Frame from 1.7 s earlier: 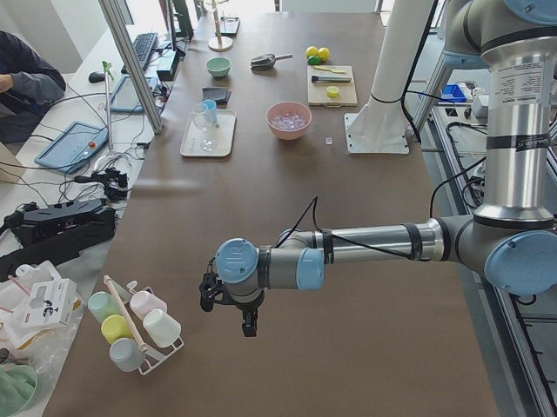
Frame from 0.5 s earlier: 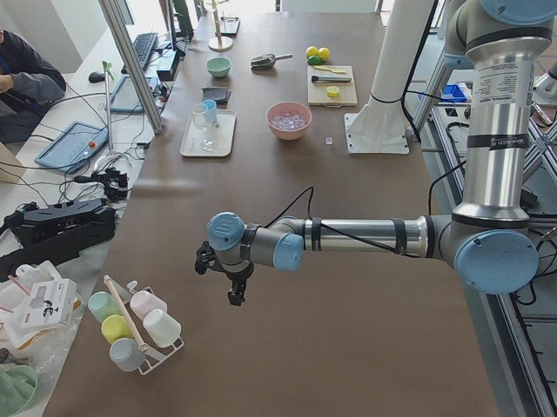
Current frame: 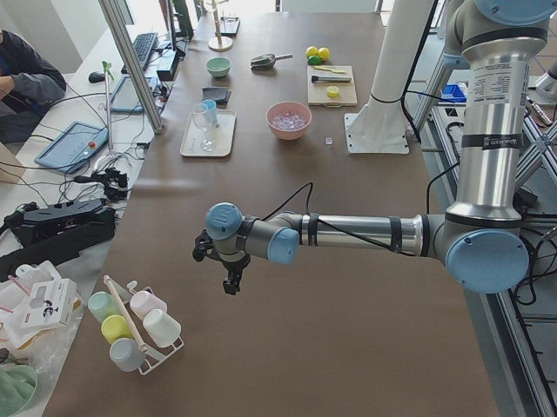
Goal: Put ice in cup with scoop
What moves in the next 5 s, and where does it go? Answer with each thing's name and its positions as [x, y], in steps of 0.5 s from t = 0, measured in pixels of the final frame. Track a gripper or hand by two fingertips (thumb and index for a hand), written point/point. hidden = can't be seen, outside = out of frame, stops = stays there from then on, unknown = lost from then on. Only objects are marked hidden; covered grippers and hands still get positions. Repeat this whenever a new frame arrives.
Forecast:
metal scoop: [267, 61] [267, 61] [267, 61] [267, 61] [267, 61] [267, 59] [264, 53] [261, 47] [263, 45] [270, 48] [277, 50]
robot's left gripper: [235, 283]/[246, 257] [237, 255]/[252, 232] [244, 213]/[262, 196] [261, 178]/[281, 167] [271, 159]/[292, 153] [270, 146]/[291, 144] [276, 141]/[296, 142] [274, 143]/[293, 144] [276, 141]/[295, 142] stops
robot's right gripper: [284, 12]/[283, 5] [283, 25]/[282, 19] [285, 40]/[284, 33] [292, 54]/[289, 46] [294, 60]/[291, 52] [292, 61]/[291, 56] [293, 57]/[292, 55] [290, 46]/[289, 44] [283, 42]/[281, 40] [288, 37]/[285, 35] [291, 32]/[287, 31]

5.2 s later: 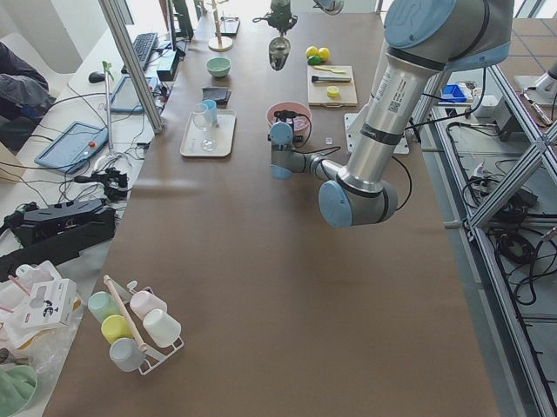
metal scoop: [279, 50] [282, 63] [285, 76] [287, 83] [287, 86] [287, 89] [288, 92] [288, 95] [289, 98] [287, 102] [285, 106]
robot's right gripper: [291, 32]/[287, 32] [295, 43]/[291, 43] [295, 51]/[291, 51] [291, 60]/[287, 60] [292, 62]/[288, 62] [294, 62]/[290, 62] [294, 62]/[290, 62] [294, 65]/[290, 65] [296, 69]/[291, 69] [294, 74]/[290, 74] [292, 79]/[288, 80]

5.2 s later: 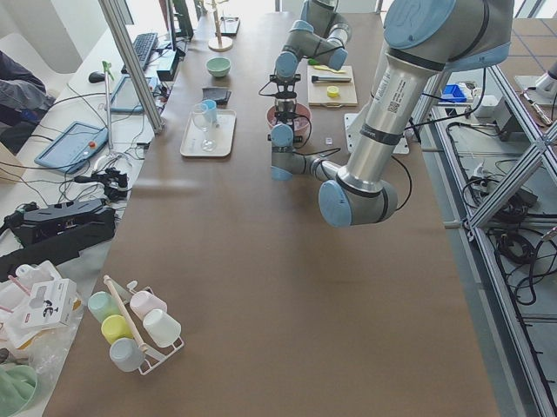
metal scoop: [285, 108] [284, 109] [284, 109] [285, 109] [285, 108] [285, 107] [285, 107] [285, 105] [286, 100] [286, 91] [286, 81]
robot's right gripper: [292, 81]/[288, 81] [291, 86]/[287, 86] [292, 91]/[288, 91] [292, 92]/[288, 92] [294, 91]/[290, 91] [294, 94]/[290, 93] [295, 97]/[291, 96] [297, 96]/[293, 94] [299, 92]/[295, 91] [302, 84]/[298, 83] [301, 80]/[297, 78]

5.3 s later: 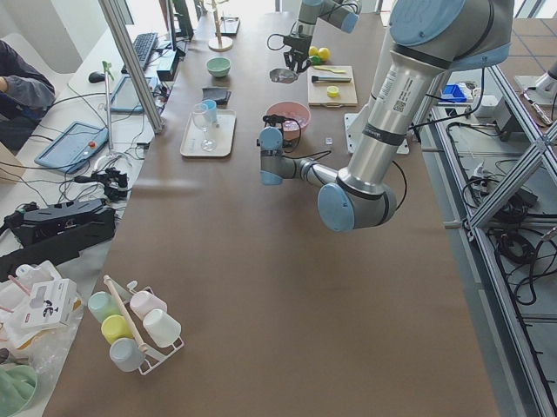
metal scoop: [285, 75] [271, 73] [256, 72] [243, 74] [232, 78] [222, 81] stops
robot's left gripper: [262, 146]/[282, 147] [248, 157]/[269, 155] [237, 166]/[258, 162] [231, 178]/[252, 170] [220, 196]/[241, 186] [215, 206]/[236, 197] [213, 210]/[234, 201] [215, 212]/[235, 202] stops
robot's right gripper: [299, 79]/[295, 77] [290, 77]/[287, 75] [280, 68]/[277, 67] [273, 68]/[271, 66] [259, 72]/[257, 69] [252, 74]/[250, 72] [256, 71]/[254, 69] [257, 69]/[255, 67] [254, 70]/[252, 67] stops

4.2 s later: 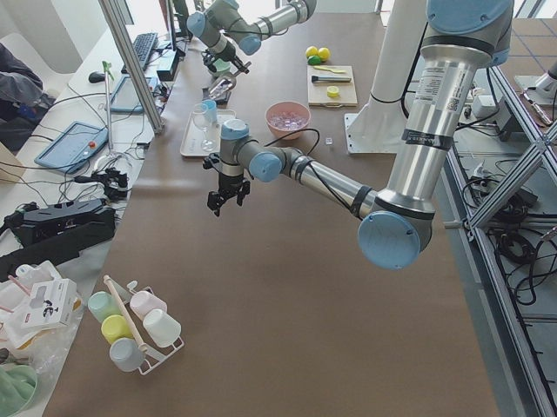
metal scoop: [224, 84] [223, 84] [223, 84] [229, 74] [239, 59] [248, 48] [253, 50] [260, 54] [268, 58] [272, 63] [276, 67]
robot's left gripper: [217, 215]/[238, 205] [217, 215]/[238, 206] [217, 215]/[238, 205] [219, 218]/[239, 208] [233, 259]/[250, 238] [250, 302]/[259, 272] [260, 312]/[264, 280] [263, 316]/[264, 283] [262, 318]/[263, 286] [264, 311]/[262, 279] [265, 312]/[262, 280]
robot's right gripper: [253, 70]/[252, 68] [252, 69]/[250, 66] [252, 69]/[250, 66] [252, 57]/[250, 55] [264, 45]/[263, 42] [277, 45]/[276, 42] [280, 53]/[280, 50] [288, 56]/[289, 54] [294, 58]/[295, 56] [299, 63]/[299, 61] [300, 65]/[300, 62]

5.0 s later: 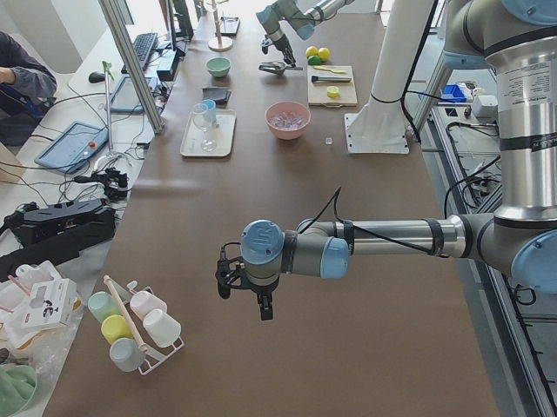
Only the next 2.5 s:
person's hand: [11, 71]/[13, 79] [11, 70]/[13, 78] [27, 68]/[30, 74] [51, 65]/[56, 70] [75, 62]/[82, 66] [108, 39]/[116, 39]
robot's right gripper: [300, 66]/[300, 61] [295, 66]/[295, 56] [276, 38]/[276, 28] outside outside outside

